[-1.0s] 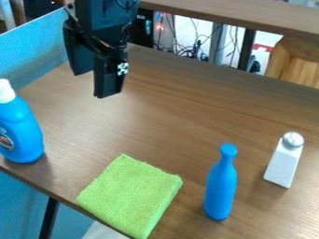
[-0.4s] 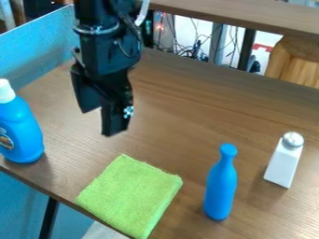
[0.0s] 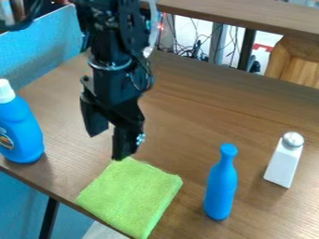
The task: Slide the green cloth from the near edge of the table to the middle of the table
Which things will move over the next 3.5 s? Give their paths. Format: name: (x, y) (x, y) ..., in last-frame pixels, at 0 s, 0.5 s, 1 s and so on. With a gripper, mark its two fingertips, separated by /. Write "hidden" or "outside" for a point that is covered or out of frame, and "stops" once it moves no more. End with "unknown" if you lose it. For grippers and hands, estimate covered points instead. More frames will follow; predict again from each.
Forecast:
green folded cloth: (130, 195) (130, 195) (130, 195) (135, 188) (163, 152) (181, 130) stops
black robot gripper: (99, 134)/(123, 158) (106, 160)/(130, 186) (104, 178)/(128, 203) (107, 184)/(131, 206) (137, 151)/(161, 167) (157, 124)/(181, 138) (160, 94)/(185, 107) (137, 85)/(159, 103)

